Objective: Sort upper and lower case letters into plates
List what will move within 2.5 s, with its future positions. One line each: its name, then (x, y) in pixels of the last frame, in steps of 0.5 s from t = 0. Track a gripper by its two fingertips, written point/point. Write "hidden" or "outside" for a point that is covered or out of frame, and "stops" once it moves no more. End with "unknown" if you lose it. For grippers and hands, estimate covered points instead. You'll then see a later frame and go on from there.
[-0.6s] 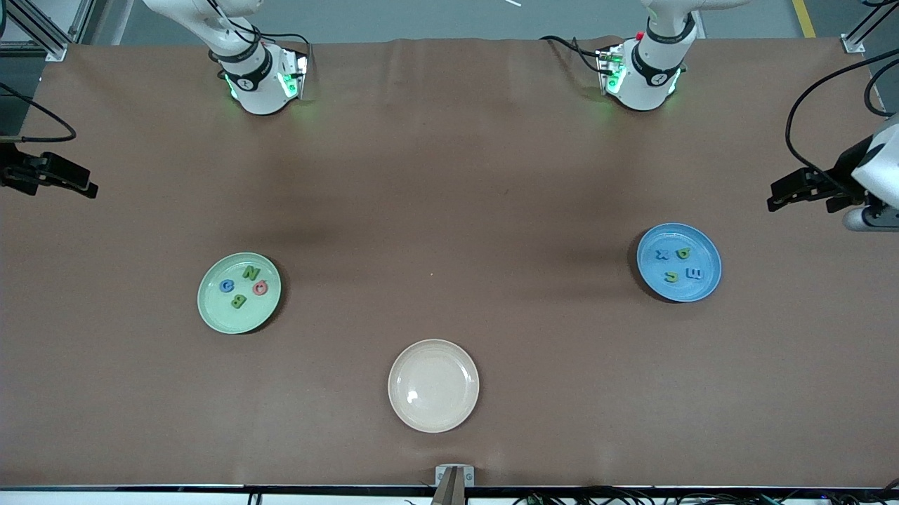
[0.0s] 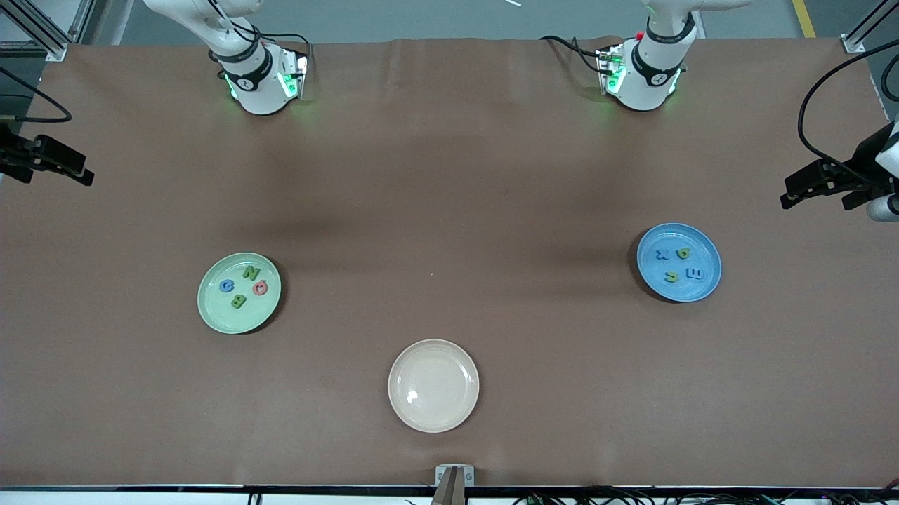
robot's left gripper: (784, 206)/(840, 206) (792, 205)/(849, 205) (805, 202)/(866, 202) (794, 185)/(854, 186) (795, 182)/(855, 183) (798, 177)/(859, 178)

